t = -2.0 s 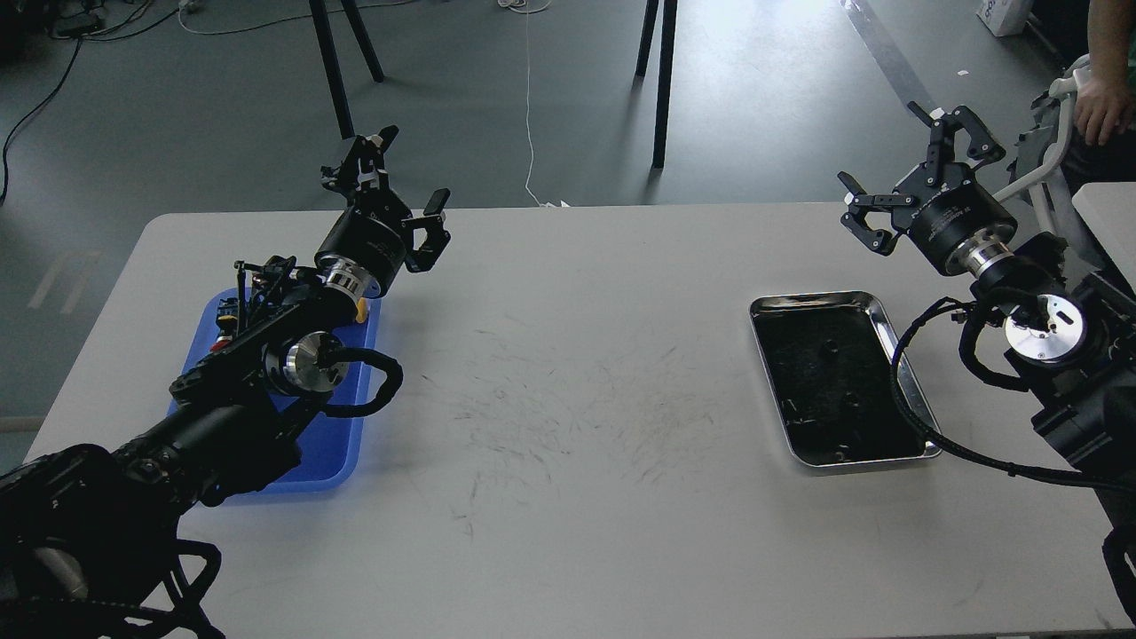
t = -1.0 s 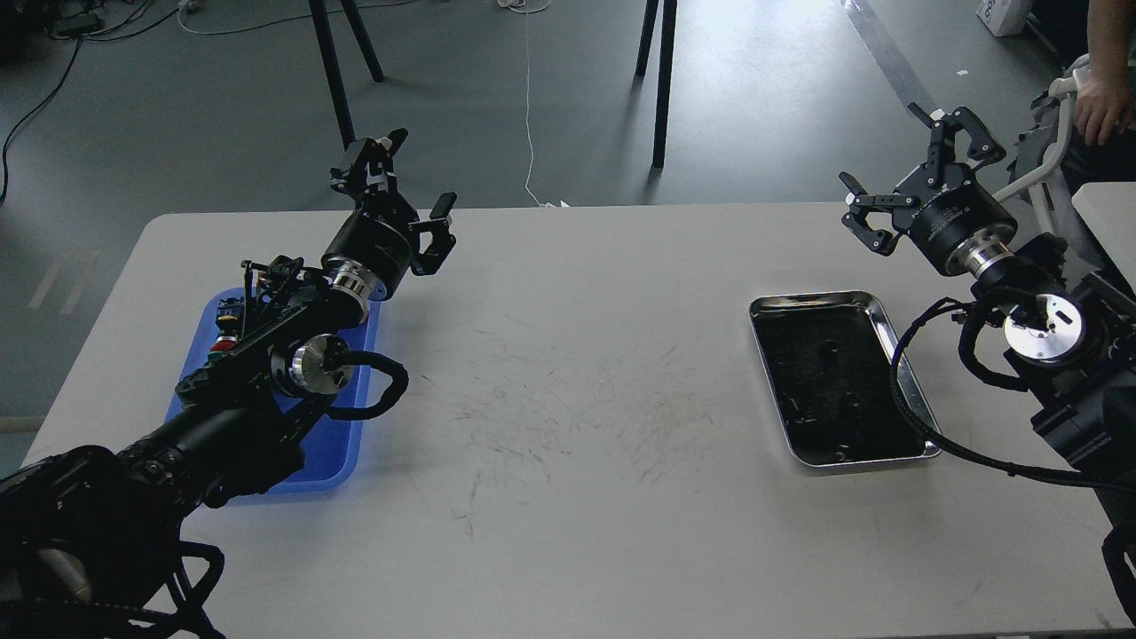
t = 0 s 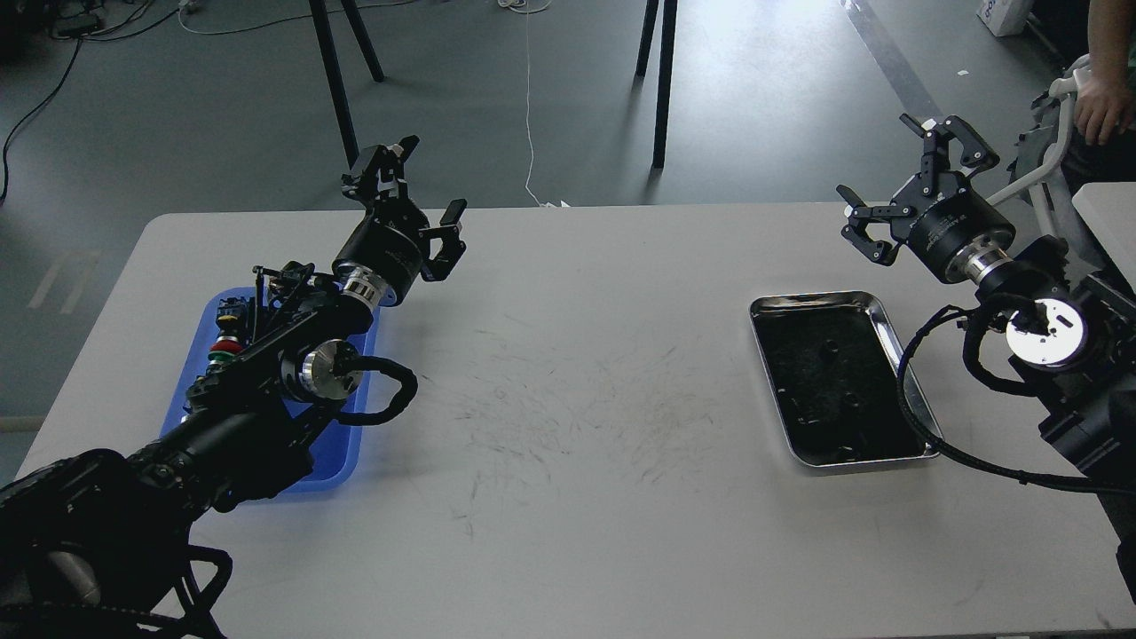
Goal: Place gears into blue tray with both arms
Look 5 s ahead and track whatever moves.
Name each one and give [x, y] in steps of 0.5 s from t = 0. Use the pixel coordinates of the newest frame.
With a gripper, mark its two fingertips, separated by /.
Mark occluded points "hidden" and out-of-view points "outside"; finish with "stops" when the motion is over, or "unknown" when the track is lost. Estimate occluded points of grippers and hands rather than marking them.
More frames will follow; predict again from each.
robot's right gripper: [905, 121]/[846, 185] [907, 118]/[846, 182] [901, 128]/[847, 195] [912, 130]/[869, 201] [970, 89]/[916, 162] [964, 99]/[912, 170] [911, 111]/[882, 185] [875, 145]/[875, 212] [881, 157]/[891, 220] [846, 219]/[872, 271] [842, 265]/[889, 294]

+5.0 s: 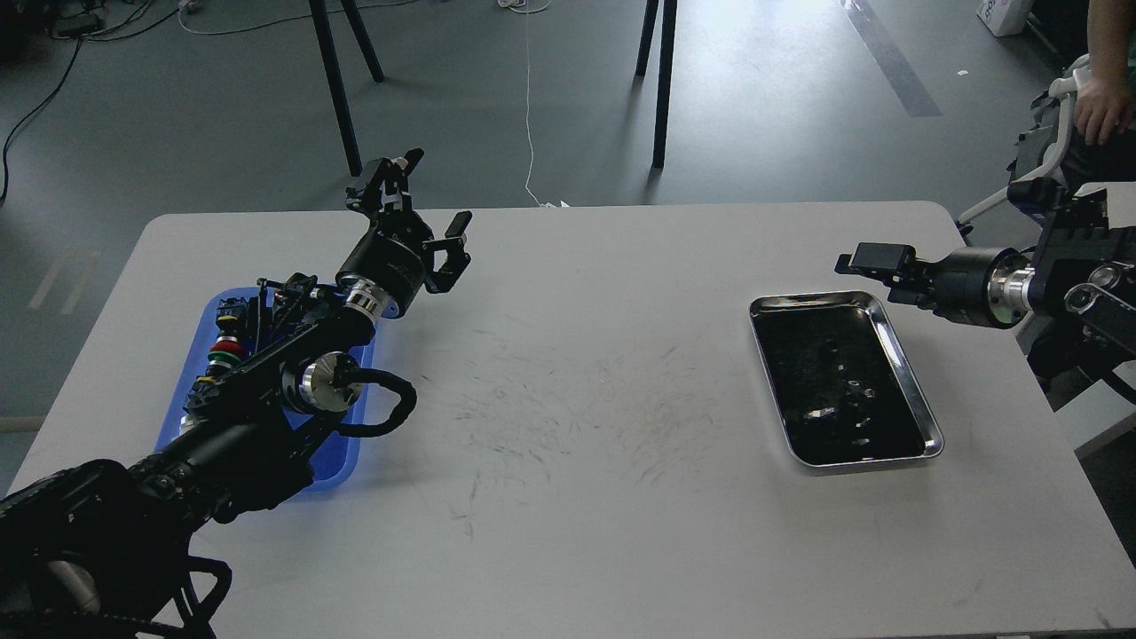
small black gear: [829, 350] [829, 350] [829, 350] [829, 350] [829, 350] [829, 350] [829, 350] [829, 350] [829, 350] [814, 346] [796, 343]
robot's right gripper: [842, 264]/[888, 293] [844, 293]/[896, 309] [830, 312]/[878, 319] [813, 322]/[855, 326] [814, 333]/[850, 336] [812, 343]/[838, 344] [811, 343]/[825, 344] [809, 341]/[819, 341] [802, 335]/[828, 336] [796, 350]/[822, 350] [786, 349]/[799, 348]

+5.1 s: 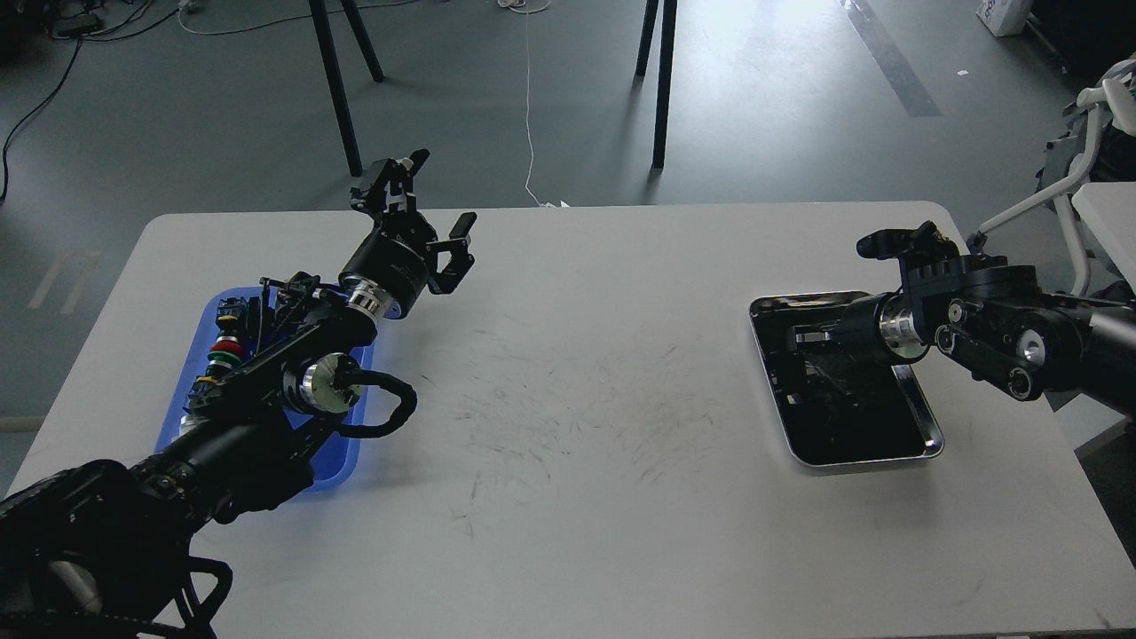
small black gear: [792, 343] [797, 325] [792, 302] [772, 281] [740, 269] [682, 282] [621, 302] [567, 342] [553, 381] [559, 388] [566, 392]
robot's right gripper: [786, 348]/[798, 348] [791, 334]/[802, 334] [795, 307]/[805, 307] [776, 282]/[786, 284] [743, 263]/[752, 268] [688, 278]/[696, 285] [623, 293]/[631, 301] [563, 346]/[571, 352] [553, 382]/[563, 386] [558, 384]/[567, 388] [563, 388]/[577, 392]

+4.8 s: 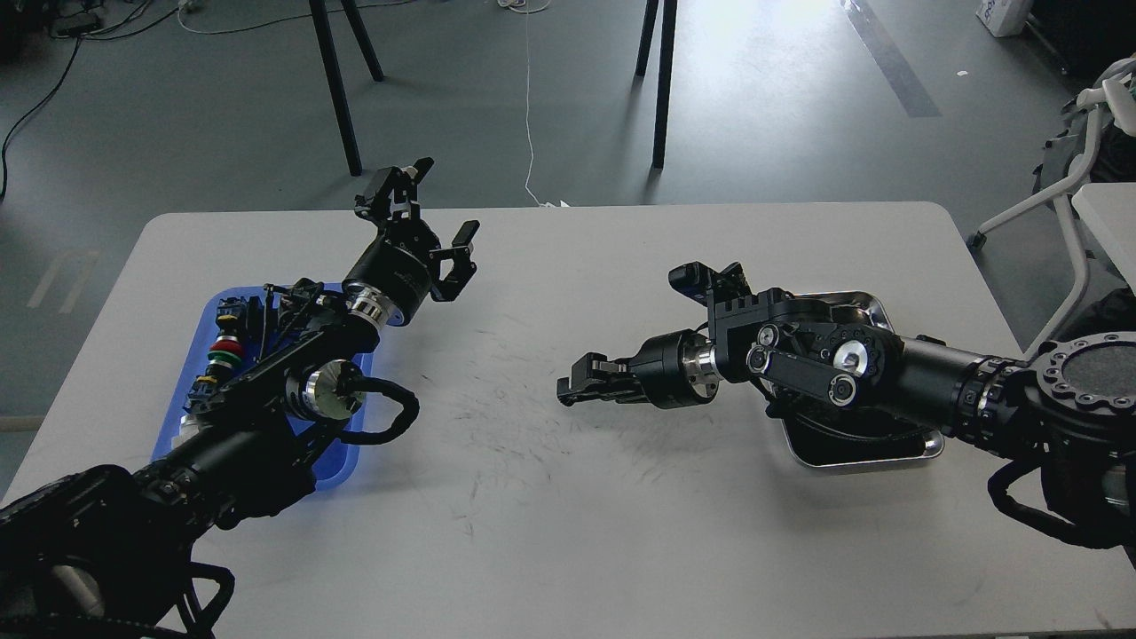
small black gear: [564, 392] [568, 390] [582, 419] [589, 417] [589, 417] [589, 417] [589, 417] [589, 417] [589, 417] hidden [589, 417]
robot's left gripper: [427, 165]/[472, 221] [428, 165]/[473, 221] [426, 165]/[471, 221] [427, 167]/[471, 222] [434, 169]/[475, 226] [465, 183]/[497, 243] [540, 212]/[551, 272] [580, 258]/[566, 306] [624, 342]/[584, 353] [629, 382]/[585, 366] [614, 404]/[579, 372]
robot's right gripper: [564, 391]/[575, 394] [564, 387]/[581, 392] [562, 383]/[588, 390] [582, 325]/[629, 343] [642, 204]/[679, 241] [732, 97]/[750, 154] [821, 45]/[813, 116] [850, 35]/[830, 110] [861, 49]/[837, 122] stops

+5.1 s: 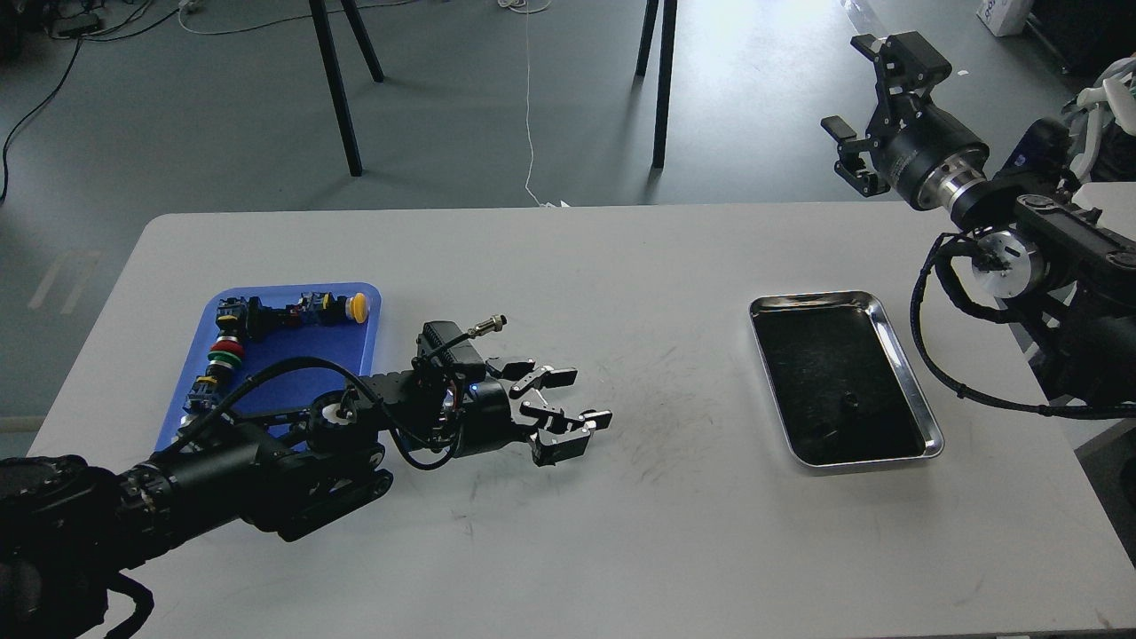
small black gear: [589, 417] [589, 417] [589, 417] [589, 417] [590, 418] [593, 420] [597, 394] [572, 343] [515, 316] [464, 317] [425, 313]
robot's left gripper: [611, 414]/[579, 379] [605, 422]/[581, 388] [608, 416]/[587, 386] [613, 419]/[596, 396] [609, 422]/[598, 407] [605, 427]/[599, 418] [607, 405]/[603, 398] [583, 350]/[577, 343] [525, 320]/[520, 312] [477, 322]/[471, 314] [434, 304]/[427, 295]
robot's right gripper: [859, 42]/[830, 117] [855, 41]/[826, 116] [855, 41]/[826, 116] [854, 41]/[825, 116] [854, 41]/[825, 115] [851, 42]/[823, 116] [851, 46]/[823, 120] [854, 58]/[827, 131] [854, 56]/[827, 130] [854, 63]/[827, 136] [850, 65]/[823, 138]

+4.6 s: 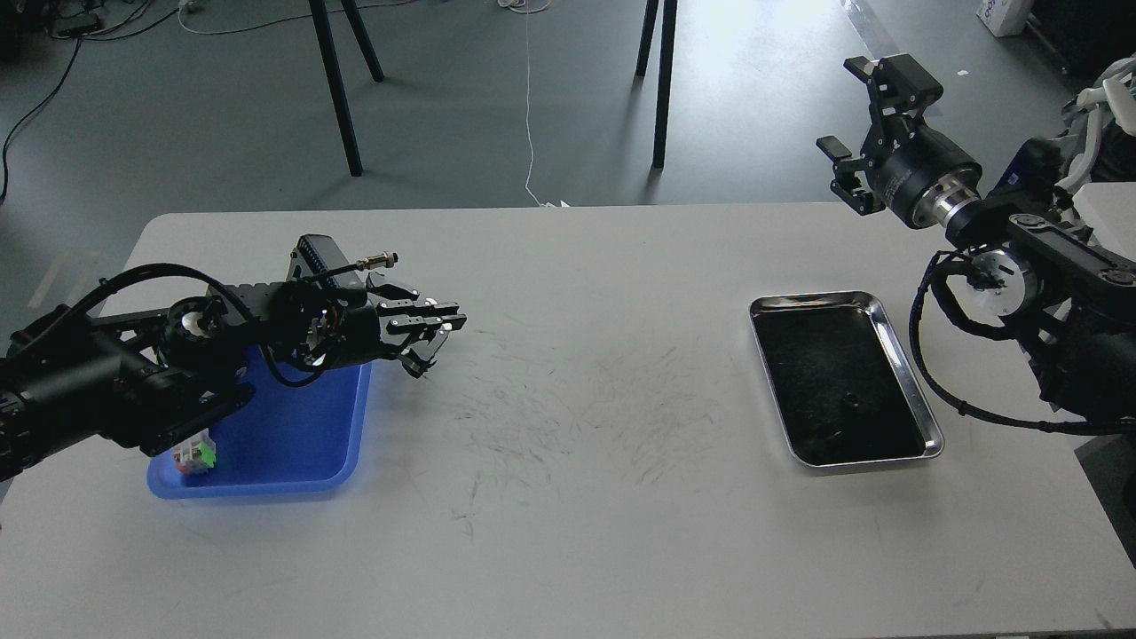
small black gear: [456, 316] [416, 312] [386, 318] [363, 330] [346, 335] stops
robot's left gripper: [466, 322]/[460, 314] [422, 307]/[416, 298] [392, 319]/[386, 309] [368, 336]/[362, 326] [355, 343]/[349, 333] [352, 343]/[346, 331] [328, 341]/[322, 329] [345, 323]/[318, 277] [393, 264]/[355, 224] [450, 185]/[405, 164] [476, 83]/[438, 103]
robot's right gripper: [852, 65]/[825, 137] [850, 65]/[823, 137] [851, 64]/[824, 137] [850, 63]/[823, 135] [848, 62]/[821, 135] [848, 58]/[820, 131] [848, 52]/[820, 125] [853, 54]/[825, 127] [867, 55]/[839, 129] [885, 52]/[856, 126] [898, 66]/[874, 139]

